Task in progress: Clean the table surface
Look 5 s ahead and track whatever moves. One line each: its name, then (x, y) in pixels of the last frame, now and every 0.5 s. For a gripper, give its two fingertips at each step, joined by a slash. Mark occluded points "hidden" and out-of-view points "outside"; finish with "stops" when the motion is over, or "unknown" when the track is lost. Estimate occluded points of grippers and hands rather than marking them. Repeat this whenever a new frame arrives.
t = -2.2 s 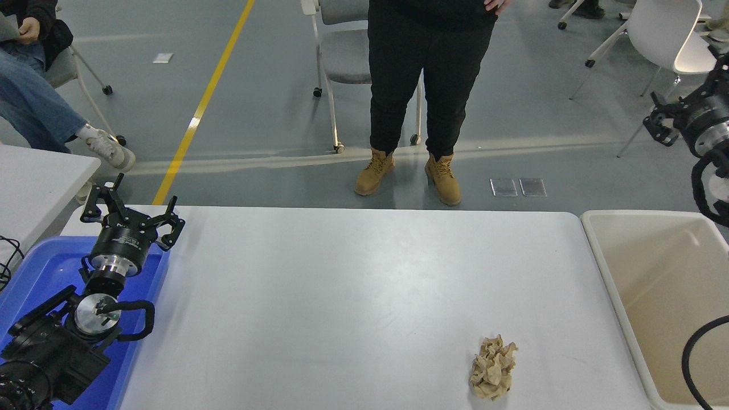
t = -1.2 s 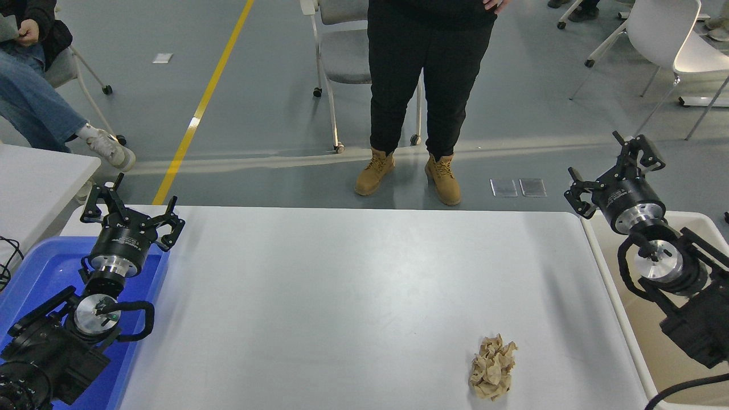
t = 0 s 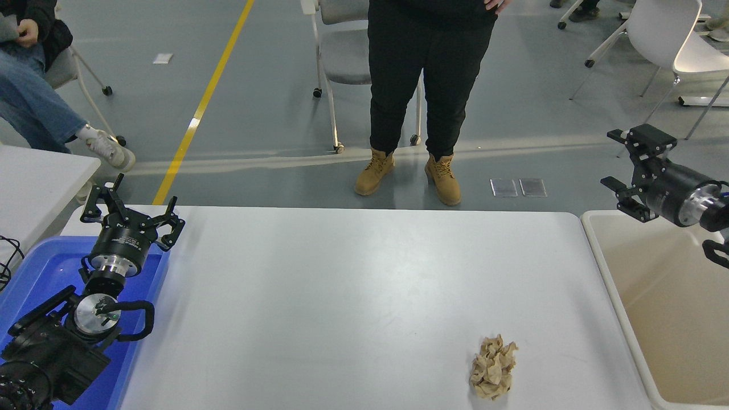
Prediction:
crumpled brown paper ball: (493, 368) (493, 368) (493, 368) (493, 368) (493, 368) (493, 368) (493, 369) (492, 370) (484, 367) (475, 366) (467, 336)
robot's right gripper: (636, 122)/(616, 166) (557, 177)/(583, 203) (503, 261)/(540, 257) (499, 319)/(533, 297) (473, 362)/(504, 335) (475, 375)/(507, 351) (485, 377)/(518, 357) (484, 389)/(518, 372) (462, 378)/(481, 366) (466, 373)/(466, 373) (462, 360)/(462, 360)

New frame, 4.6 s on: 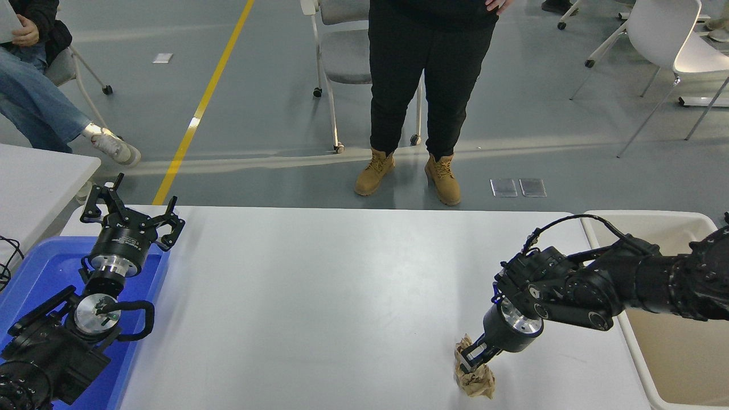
crumpled brown paper ball: (474, 367) (465, 327) (450, 268) (509, 202) (589, 162) (687, 176) hidden hidden (709, 299) (689, 314) (668, 334)
robot's right gripper: (465, 374)/(465, 374) (460, 347)/(460, 347) (440, 272)/(440, 272) (482, 200)/(482, 200) (586, 145)/(586, 145) (692, 158)/(692, 158) outside outside outside (705, 304)/(705, 304) (690, 294)/(715, 319)

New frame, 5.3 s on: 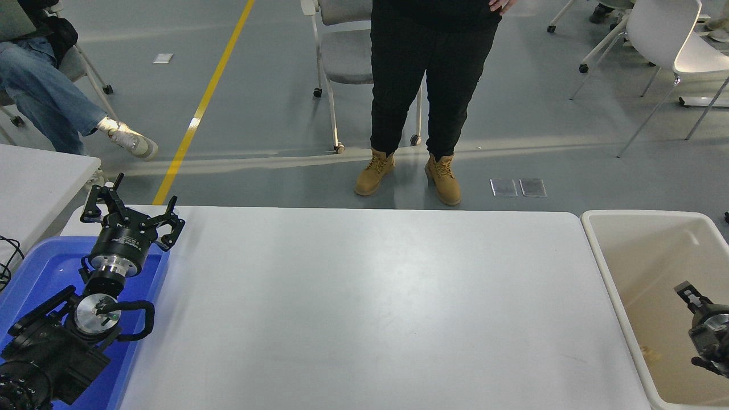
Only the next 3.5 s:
robot's right gripper: (689, 287)/(726, 325) (702, 246)/outside outside outside/(726, 103) (728, 29)/(670, 75) (655, 82)/(608, 119) (617, 153)/(575, 181) (608, 160)/(564, 186)

